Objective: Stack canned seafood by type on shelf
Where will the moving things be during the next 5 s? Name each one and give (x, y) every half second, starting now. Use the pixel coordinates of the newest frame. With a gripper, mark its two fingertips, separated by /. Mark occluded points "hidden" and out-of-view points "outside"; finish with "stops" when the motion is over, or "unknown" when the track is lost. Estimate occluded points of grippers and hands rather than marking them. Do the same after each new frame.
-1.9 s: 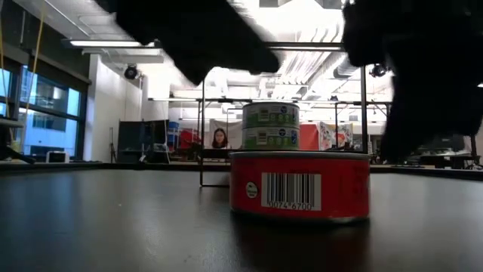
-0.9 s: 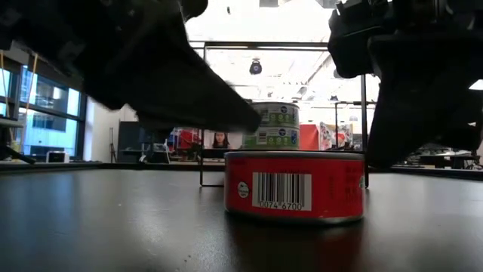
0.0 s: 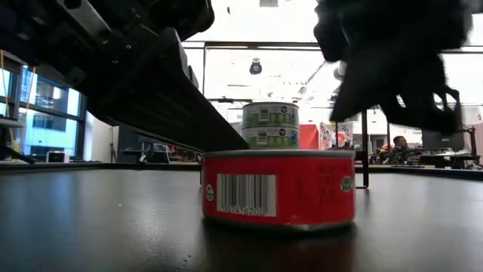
red seafood can: (278, 190) (267, 189) (255, 190) (255, 190) (255, 190) (252, 189) (224, 168) (161, 133) (142, 129) (178, 134) (215, 140)
left gripper: (251, 151)/(235, 157) (229, 126)/(215, 132) (203, 93)/(191, 99) (201, 106)/(190, 113) (198, 119)/(188, 127) (205, 134)/(194, 142) (190, 165)/(179, 169) (150, 173)/(139, 174) (122, 127)/(111, 132) (96, 104)/(86, 111) (71, 82)/(62, 91)
right gripper: (337, 120)/(331, 118) (337, 107)/(331, 101) (376, 158)/(368, 152) (385, 183)/(375, 176) (362, 179)/(352, 172) (343, 174)/(335, 165) (304, 140)/(296, 131) (261, 93)/(254, 85) outside outside (256, 85)/(202, 86)

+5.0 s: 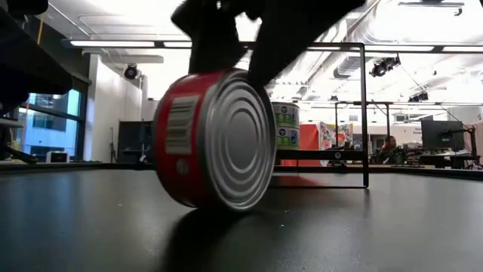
red seafood can: (215, 140) (211, 89) (220, 0) (325, 54) (336, 90) hidden hidden hidden hidden hidden (260, 128)
left gripper: (71, 82)/(62, 91) (111, 39)/(103, 45) outside (88, 16)/(81, 23) (137, 22)/(131, 28) (176, 27)/(169, 33) (184, 29)/(178, 34) (184, 37)/(178, 43) (182, 44)/(176, 49) (182, 46)/(176, 51) (181, 48)/(175, 54)
right gripper: (256, 85)/(202, 86) (225, 57)/(214, 50) outside (329, 43)/(325, 46) (340, 80)/(335, 83) (307, 102)/(303, 104) (280, 113)/(277, 115) (272, 113)/(271, 116) (271, 105)/(273, 107) (274, 97)/(272, 95) (260, 112)/(263, 111)

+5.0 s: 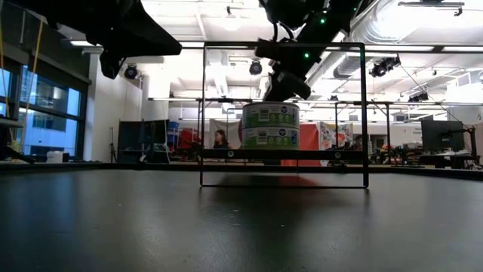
red seafood can: (260, 128) (253, 128) (249, 128) (248, 127) (248, 127) (247, 127) stops
left gripper: (181, 48)/(175, 54) (180, 51)/(174, 56) (191, 63)/(185, 67) (211, 98)/(206, 101) (221, 119)/(217, 123) (226, 113)/(222, 117) (229, 106)/(225, 110) (229, 104)/(226, 109) (229, 104)/(226, 109) (228, 108)/(224, 112) (226, 113)/(222, 117)
right gripper: (260, 112)/(263, 111) (264, 113)/(266, 112) (271, 107)/(272, 107) (278, 105)/(276, 104) (272, 106)/(270, 104) (267, 108)/(266, 107) (265, 108)/(263, 107) (270, 109)/(267, 107) (266, 96)/(264, 94) (261, 95)/(258, 93) (261, 107)/(259, 105)

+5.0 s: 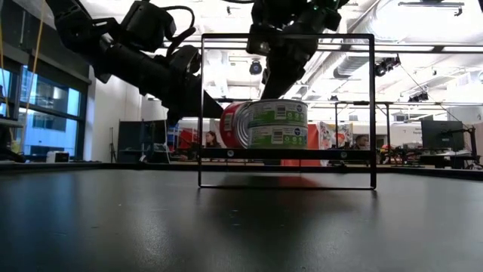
red seafood can: (244, 125) (241, 125) (244, 125) (243, 126) (235, 136) (227, 141) (233, 141) (243, 141) (253, 141) (262, 141) (264, 141)
left gripper: (226, 113)/(222, 117) (227, 112)/(223, 116) (235, 113)/(231, 118) (246, 102)/(241, 107) (252, 105)/(247, 111) (215, 118)/(210, 122) (199, 130)/(195, 134) (216, 136)/(212, 140) (232, 139)/(228, 143) (242, 127)/(237, 130) (229, 88)/(223, 92)
right gripper: (261, 107)/(259, 105) (257, 110)/(254, 107) (257, 111)/(255, 109) (269, 116)/(266, 113) (285, 112)/(281, 110) (302, 89)/(299, 87) (325, 62)/(322, 60) (349, 40)/(346, 37) (369, 21)/(366, 18) (376, 18)/(373, 15) (385, 13)/(382, 10)

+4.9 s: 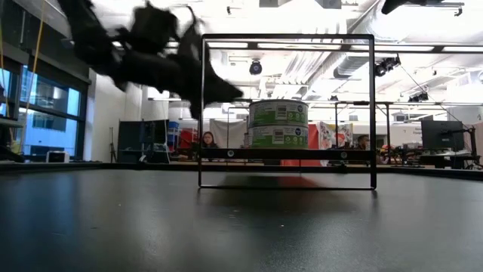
left gripper: (242, 94)/(235, 97) (177, 65)/(171, 70) (145, 61)/(139, 65) (121, 63)/(116, 67) (116, 68)/(111, 71) (117, 70)/(112, 74) stops
right gripper: (385, 14)/(382, 11) (386, 10)/(382, 7) (388, 10)/(385, 8) (392, 12)/(389, 9) (386, 43)/(383, 39) (387, 32)/(384, 28) (393, 34)/(390, 30) (392, 56)/(389, 52) (384, 71)/(381, 66) (381, 79)/(378, 74) (381, 79)/(378, 74)

